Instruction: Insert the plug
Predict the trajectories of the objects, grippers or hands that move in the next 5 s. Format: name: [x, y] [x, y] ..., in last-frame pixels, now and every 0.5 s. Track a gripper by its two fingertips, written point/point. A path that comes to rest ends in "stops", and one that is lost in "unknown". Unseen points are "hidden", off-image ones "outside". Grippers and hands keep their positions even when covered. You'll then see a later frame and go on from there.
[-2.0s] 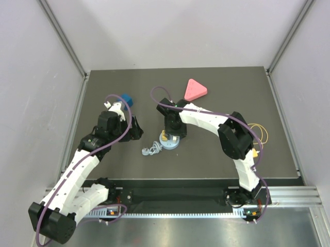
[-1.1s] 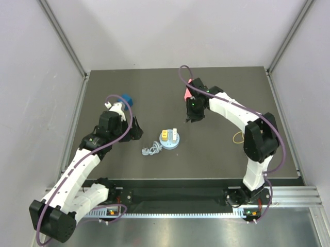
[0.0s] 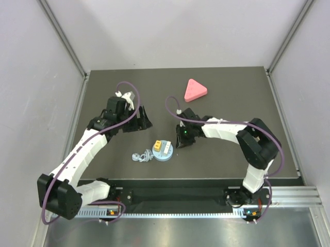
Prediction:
pink triangular power strip: [194, 91] [194, 91] [194, 91] [194, 91] [194, 90] [192, 90] [189, 99] [197, 122] [198, 125] stops
robot's left gripper: [138, 127]/[151, 125] [142, 120]/[155, 118] [140, 119]/[153, 118] [138, 121]/[151, 121] [138, 123]/[151, 123] [138, 124]/[152, 123] [141, 127]/[154, 125] [143, 127]/[156, 124] [132, 106]/[146, 102] [114, 93]/[129, 88] [118, 103]/[131, 99]
robot's right gripper: [177, 147]/[179, 147] [186, 144]/[196, 144] [194, 122]/[211, 124] [196, 99]/[210, 106] [195, 90]/[203, 98] [195, 91]/[198, 95] [194, 98]/[196, 101] [202, 124]/[204, 126] [202, 127]/[209, 134] [206, 121]/[218, 126] [205, 119]/[218, 123]

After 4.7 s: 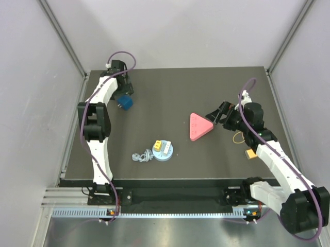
blue cube plug adapter: [125, 102] [131, 106] [148, 102] [171, 102] [180, 103] [179, 102] [180, 108] [181, 122] [182, 130] [182, 134] [182, 135]
robot's left gripper: [115, 99]/[129, 95] [121, 105]/[133, 102] [141, 107]/[151, 105] [168, 103]/[171, 97] [178, 99]/[178, 94] [179, 103]/[178, 97] [178, 103]/[182, 99] [166, 98]/[175, 106] [172, 111]/[176, 127] [180, 118]/[183, 131] [181, 118]/[184, 133]
robot's right gripper: [206, 116]/[219, 121] [206, 119]/[219, 123] [204, 119]/[217, 122] [200, 106]/[209, 95] [186, 118]/[192, 95] [177, 113]/[183, 91] [176, 112]/[179, 98] [182, 130]/[183, 117] [183, 137]/[183, 126] [183, 142]/[182, 131] [183, 142]/[183, 131]

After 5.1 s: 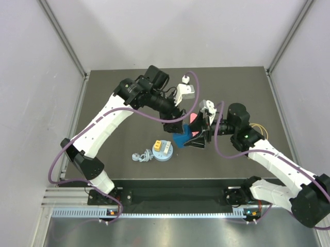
blue cube plug adapter: [182, 135] [183, 134] [183, 132] [180, 122] [185, 113] [192, 113] [194, 112] [194, 110] [193, 111] [193, 113] [192, 114]
robot's left gripper: [181, 118]/[184, 133] [180, 122]/[183, 137] [183, 127]/[184, 137] [176, 121]/[181, 131] [182, 108]/[184, 118] [190, 108]/[191, 117] [193, 108]/[194, 117] [192, 106]/[193, 115] [191, 109]/[192, 118] stops
robot's right gripper: [183, 142]/[183, 131] [182, 138]/[182, 128] [183, 139]/[183, 128] [194, 116]/[204, 107] [209, 116]/[219, 120] [212, 121]/[216, 124] [212, 122]/[216, 124] [212, 123]/[216, 125] stops

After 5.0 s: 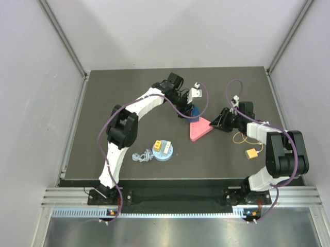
pink triangular power strip: [200, 127] [200, 127] [197, 125] [197, 125] [195, 125] [195, 125] [194, 126] [193, 127] stops
blue cube plug adapter: [192, 114] [193, 113] [192, 111] [191, 111] [190, 111] [189, 111] [188, 112] [187, 113] stops
robot's right gripper: [210, 124]/[214, 126] [211, 124]/[213, 126] [208, 122]/[210, 123] [208, 122]/[209, 123] [207, 122]/[208, 123] [207, 122]/[208, 122] [207, 122]/[208, 122] [204, 123]/[206, 124] stops

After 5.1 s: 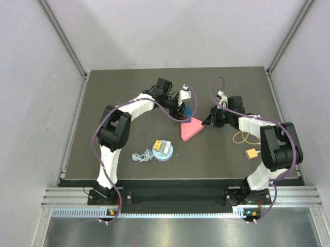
pink triangular power strip: [191, 128] [190, 130] [190, 131] [192, 135] [194, 142] [193, 144] [191, 146] [192, 146] [192, 145] [193, 142] [195, 140]
blue cube plug adapter: [185, 115] [183, 116] [183, 117] [185, 121] [188, 127] [187, 129] [186, 131] [186, 131] [183, 130] [185, 129] [187, 129]
robot's left gripper: [186, 113]/[187, 122] [183, 116]/[185, 124] [184, 116]/[186, 125] [188, 119]/[189, 127] [189, 124]/[191, 132] [187, 126]/[189, 134] [187, 128]/[189, 136] [187, 128]/[190, 136] [184, 130]/[189, 142] [183, 128]/[188, 140] [185, 103]/[196, 112]
robot's right gripper: [202, 124]/[203, 125] [200, 125]/[201, 125] [200, 125]/[201, 125] [198, 127]/[199, 127] [196, 131]/[198, 131] [199, 130]/[206, 132] [198, 141]/[205, 148] [200, 140]/[204, 145] [199, 137]/[202, 141] [202, 135]/[204, 138] [204, 134]/[207, 136]

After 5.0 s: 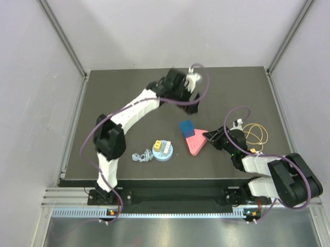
pink triangular power strip: [195, 140] [198, 137] [199, 134] [198, 134] [197, 131] [196, 129] [195, 124] stops
blue cube plug adapter: [187, 129] [189, 124] [190, 123] [190, 122] [189, 119] [188, 116] [187, 112] stops
robot's left gripper: [185, 103]/[196, 112] [182, 111]/[182, 111] [183, 121]/[183, 121] [189, 113]/[189, 113] [188, 117]/[188, 117] [187, 114]/[187, 114] [169, 103]/[177, 106] [162, 112]/[178, 117] [151, 115]/[167, 120] [152, 113]/[167, 118] [160, 118]/[172, 122]
robot's right gripper: [205, 134]/[207, 136] [207, 130]/[209, 133] [206, 130]/[209, 133] [208, 129]/[210, 132] [204, 127]/[206, 130] [205, 126]/[206, 129] [203, 119]/[205, 123] [212, 118]/[219, 126] [251, 129]/[257, 138] [257, 143]/[261, 152] [251, 146]/[255, 153]

